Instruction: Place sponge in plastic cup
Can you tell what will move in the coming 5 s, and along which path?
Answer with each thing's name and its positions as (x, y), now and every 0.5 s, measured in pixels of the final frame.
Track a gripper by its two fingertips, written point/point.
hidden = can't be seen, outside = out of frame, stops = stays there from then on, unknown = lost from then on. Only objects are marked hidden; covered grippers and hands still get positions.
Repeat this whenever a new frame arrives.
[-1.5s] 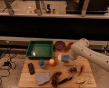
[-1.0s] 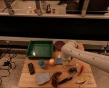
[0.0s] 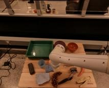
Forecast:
blue sponge: (49, 68) (47, 68) (45, 67) (42, 67) (38, 67) (37, 66) (36, 64) (37, 62) (37, 62) (38, 63) (39, 63)
robot's right gripper: (54, 69)/(53, 67) (50, 69)/(49, 67) (49, 68)/(48, 66) (46, 67)/(45, 66) (43, 67)/(42, 66) (41, 66)/(40, 65) (40, 63)/(39, 62) (41, 62)/(40, 60) (42, 62)/(41, 60) (43, 64)/(41, 60) (43, 64)/(40, 60)

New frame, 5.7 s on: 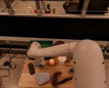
robot's right gripper: (43, 65)/(40, 60) (43, 65)/(40, 60) (43, 65)/(40, 60) (43, 64)/(41, 60) (43, 64)/(40, 60) (45, 67)/(39, 58) (45, 67)/(38, 58) (45, 67)/(39, 58) (45, 67)/(39, 58) (45, 67)/(39, 58) (44, 66)/(38, 56)

